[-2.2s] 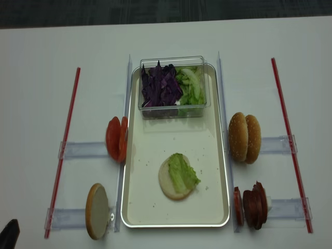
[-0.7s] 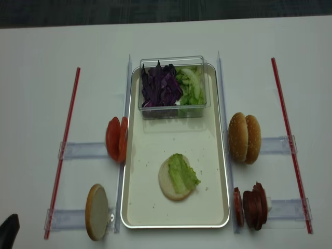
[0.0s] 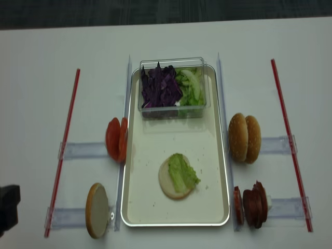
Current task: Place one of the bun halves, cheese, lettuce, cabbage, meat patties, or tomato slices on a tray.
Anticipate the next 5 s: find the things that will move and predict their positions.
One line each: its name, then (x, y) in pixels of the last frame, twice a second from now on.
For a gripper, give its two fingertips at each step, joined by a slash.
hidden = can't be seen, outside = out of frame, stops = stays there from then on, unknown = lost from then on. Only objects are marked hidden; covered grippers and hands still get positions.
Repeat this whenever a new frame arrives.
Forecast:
black robot gripper: outside (0, 189)/(16, 189) (10, 163)/(45, 163) (23, 134)/(56, 136) (35, 111)/(65, 113) (48, 109)/(77, 110) (85, 113)/(114, 116) (113, 133)/(140, 138) (115, 129)/(138, 135) (114, 138)/(135, 143) (116, 140)/(132, 146)

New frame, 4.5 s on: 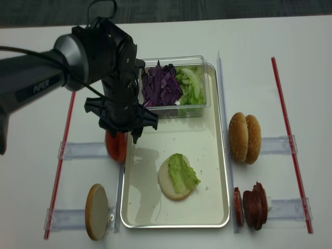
red tomato slice: (123, 140) (123, 140) (120, 140) (118, 140) (116, 138) (111, 135) (107, 137) (124, 154) (151, 161) (163, 162) (174, 164)
black robot gripper: (114, 138)/(135, 144) (116, 140)/(132, 146) (116, 142)/(125, 144) (116, 142)/(121, 144) (114, 137)/(119, 139) (110, 133)/(114, 135) (104, 138)/(108, 140) (119, 155)/(124, 156) (147, 160)/(153, 161) (159, 162)/(163, 162) (170, 165)/(174, 163)

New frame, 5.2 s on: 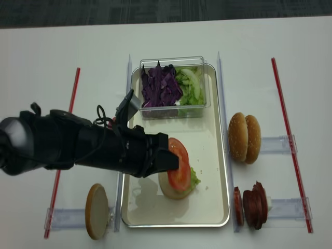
red tomato slice: (178, 164) (179, 170) (178, 171) (177, 175) (177, 176) (176, 177) (175, 177) (171, 175) (169, 173) (168, 173) (172, 168)
black robot gripper: (175, 165)/(178, 163) (176, 170)/(180, 168) (175, 170)/(179, 168) (174, 174)/(178, 173) (174, 175)/(182, 170) (175, 176)/(185, 168) (174, 176)/(187, 166) (172, 174)/(185, 164) (169, 172)/(183, 162) (168, 172)/(181, 162) (168, 167)/(181, 157)

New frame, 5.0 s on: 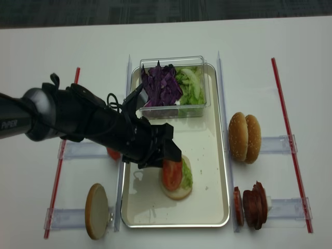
black robot gripper: (168, 167)/(181, 157) (165, 169)/(180, 162) (156, 168)/(171, 166) (151, 159)/(165, 159) (140, 149)/(156, 150) (122, 133)/(139, 136) (101, 119)/(119, 123) (75, 111)/(94, 113) (52, 108)/(73, 108) (37, 110)/(63, 111) (18, 102)/(47, 102)

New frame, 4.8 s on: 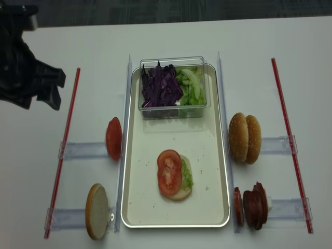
black robot gripper: (27, 109)/(58, 110) (8, 95)/(36, 93) outside outside outside outside (19, 219)/(23, 219) stops

